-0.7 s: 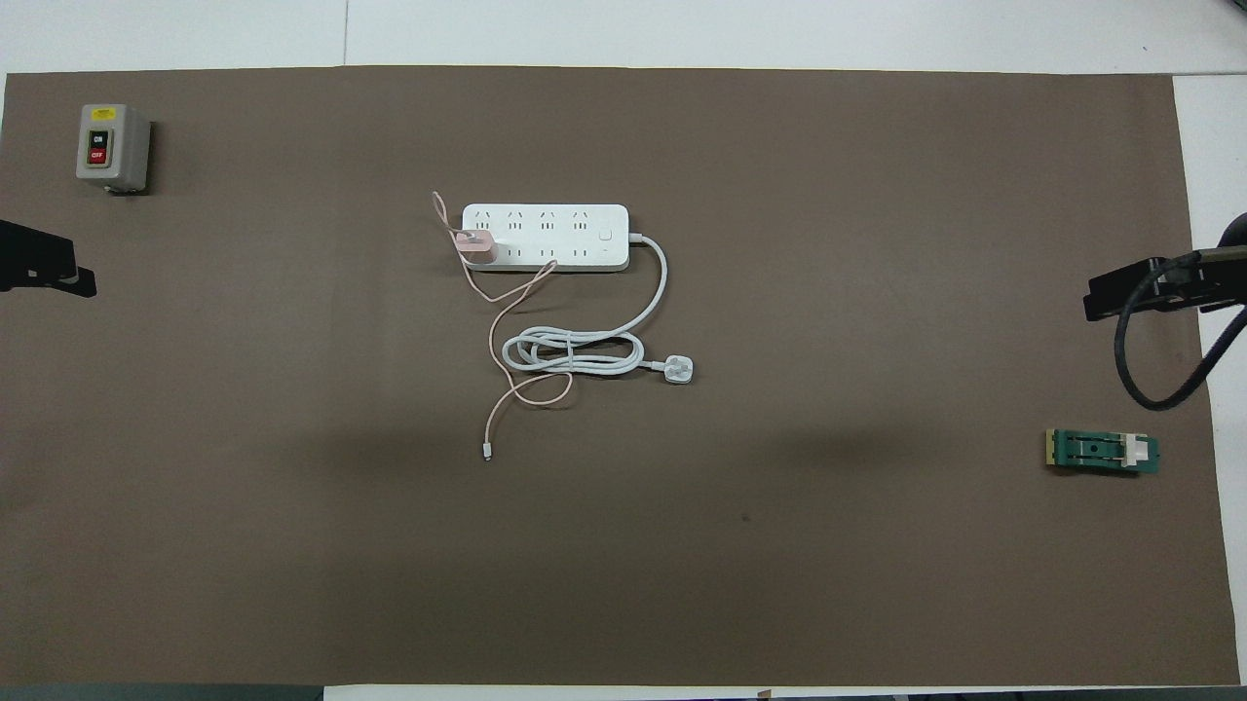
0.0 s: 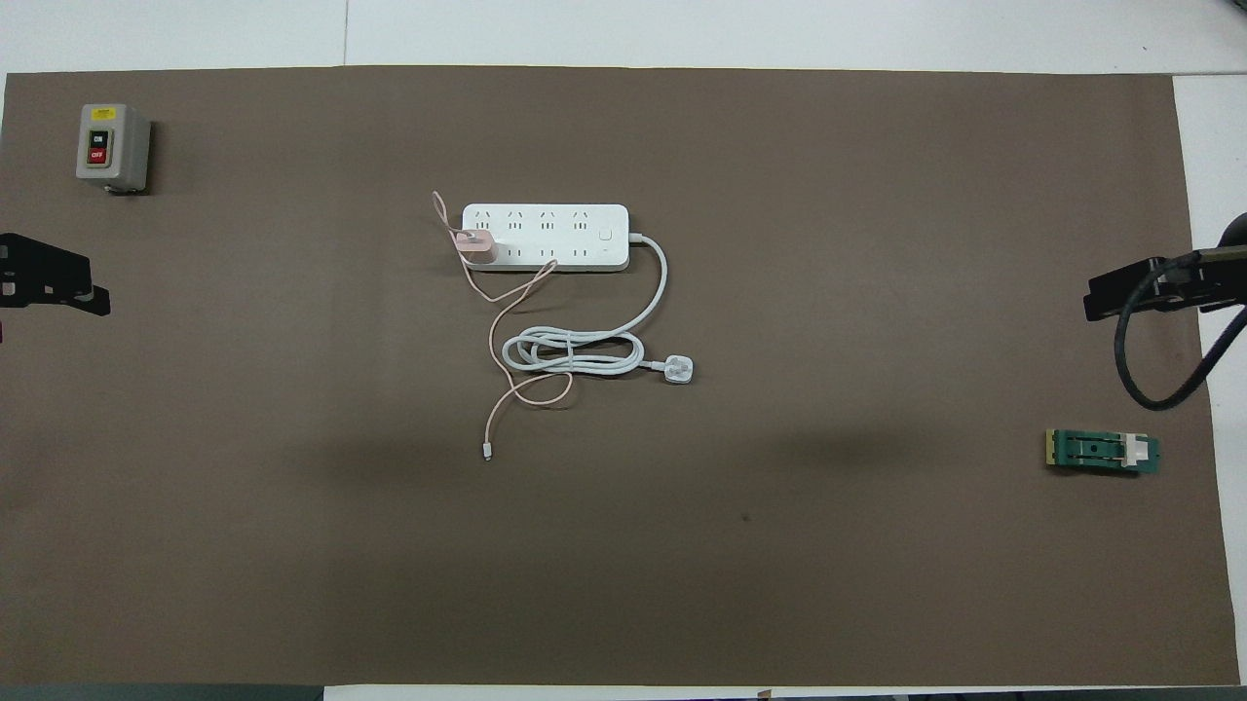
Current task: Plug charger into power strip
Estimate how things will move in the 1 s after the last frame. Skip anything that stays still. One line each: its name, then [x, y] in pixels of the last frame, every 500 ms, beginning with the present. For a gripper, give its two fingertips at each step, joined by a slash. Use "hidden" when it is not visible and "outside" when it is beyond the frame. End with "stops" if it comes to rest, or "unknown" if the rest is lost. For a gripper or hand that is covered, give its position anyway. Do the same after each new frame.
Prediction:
robot's left gripper: [102, 318]/outside [111, 315]/[7, 341] [139, 317]/[36, 340]

